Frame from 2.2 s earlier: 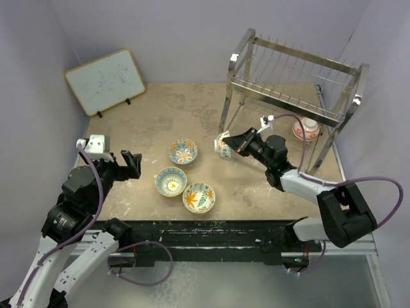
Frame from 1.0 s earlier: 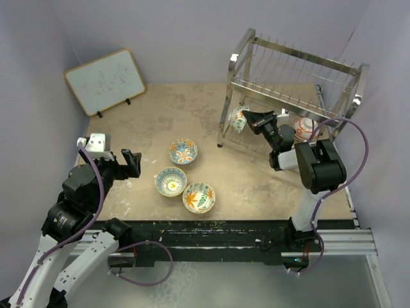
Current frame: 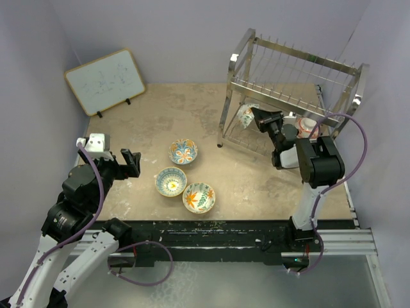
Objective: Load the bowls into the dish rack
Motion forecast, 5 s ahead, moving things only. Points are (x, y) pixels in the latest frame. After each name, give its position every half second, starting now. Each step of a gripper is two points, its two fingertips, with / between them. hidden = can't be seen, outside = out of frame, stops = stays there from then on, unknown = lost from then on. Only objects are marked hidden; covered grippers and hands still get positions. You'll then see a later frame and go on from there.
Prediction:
white bowl with small floral pattern: (247, 115) (247, 115) (247, 116) (246, 117) (246, 117) hidden hidden hidden (239, 116) (242, 116) (247, 117)
robot's right gripper: (253, 108)/(253, 108) (259, 109)/(259, 112) (260, 110)/(262, 116) (241, 105)/(246, 111) (237, 102)/(247, 110) (233, 111)/(244, 118) (238, 112)/(241, 115) (246, 108)/(246, 108) (240, 108)/(240, 108) (245, 108)/(245, 108) (255, 114)/(255, 114)

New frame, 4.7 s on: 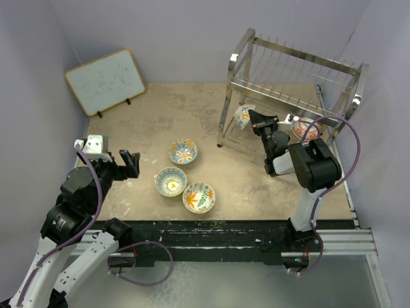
white bowl with small floral pattern: (244, 116) (249, 118) (253, 120) (254, 126) (255, 130) (256, 130) hidden hidden hidden hidden hidden
robot's right gripper: (249, 111)/(249, 111) (258, 115)/(258, 115) (261, 122)/(261, 123) (263, 129)/(265, 134) (268, 125)/(272, 135) (254, 123)/(264, 132) (241, 129)/(252, 135) (243, 123)/(254, 129) (255, 115)/(266, 121) (268, 115)/(279, 122) (270, 117)/(280, 124)

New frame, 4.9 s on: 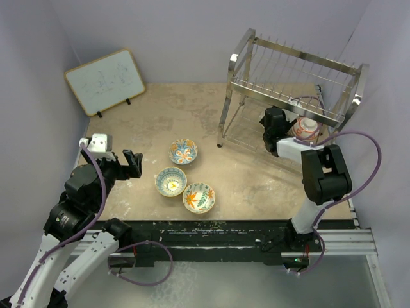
white bowl with orange flowers and green leaves: (199, 198) (199, 198) (199, 198) (199, 198) (199, 198) (199, 198) (199, 198) hidden (200, 197) (205, 194) (213, 181)
robot's right gripper: (270, 117)/(281, 124) (263, 111)/(274, 118) (256, 105)/(267, 111) (263, 104)/(274, 111) (251, 105)/(264, 110) (229, 133)/(243, 134) (193, 184)/(206, 176) (177, 211)/(191, 198) (184, 207)/(191, 202) (192, 201)/(192, 201) (208, 173)/(208, 173)

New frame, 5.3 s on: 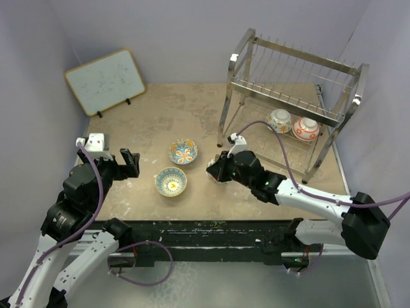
white bowl with orange flowers and green leaves: (217, 171) (221, 151) (237, 131) (242, 118) (242, 118) (245, 120) (249, 123) (249, 129) (249, 135) stops
robot's right gripper: (208, 168)/(208, 168) (217, 146)/(217, 146) (236, 126)/(236, 126) (243, 109)/(243, 109) (243, 109)/(243, 109) (249, 111)/(249, 112) (255, 117)/(255, 120) (259, 120)/(261, 128) (259, 123)/(265, 136) (261, 120)/(271, 132) (245, 131)/(254, 137)

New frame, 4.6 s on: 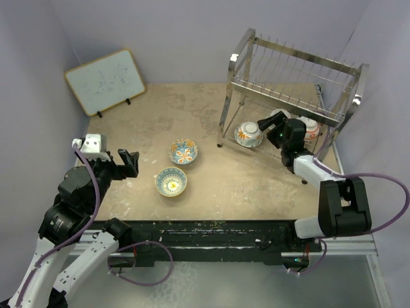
white bowl with orange flowers and green leaves: (249, 135) (248, 135) (249, 129) (251, 120) (253, 112) stops
robot's left gripper: (110, 151)/(137, 152) (111, 151)/(138, 152) (112, 152)/(138, 153) (112, 153)/(139, 154) (112, 153)/(138, 154) (112, 152)/(139, 153) (113, 152)/(139, 153) (101, 150)/(129, 149) (80, 158)/(108, 153) stops
robot's right gripper: (259, 122)/(269, 133) (246, 132)/(253, 136) (246, 134)/(249, 136) (246, 118)/(249, 121) (247, 110)/(250, 113) (249, 112)/(256, 116) (227, 137)/(235, 139) (185, 162)/(198, 159) (151, 188)/(166, 176) (156, 195)/(168, 184) (162, 192)/(166, 188)

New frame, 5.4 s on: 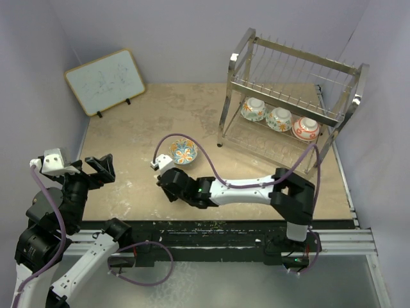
yellow bowl with blue patterned interior: hidden (196, 167) (208, 152) (220, 143) (237, 131) (238, 128) (241, 126) (246, 128) (250, 131) (252, 134) (252, 135)
robot's left gripper: (81, 159)/(109, 154) (84, 157)/(112, 153) (88, 154)/(116, 150) (89, 153)/(117, 150) stops
robot's right gripper: (165, 188)/(165, 188) (188, 172)/(188, 172) (205, 152)/(205, 152) (220, 137)/(220, 138) (239, 124)/(239, 124) (241, 121)/(241, 121) (246, 119)/(246, 119) (253, 120)/(253, 124) (259, 118)/(261, 127) (265, 121)/(271, 132) (259, 125)/(266, 135)

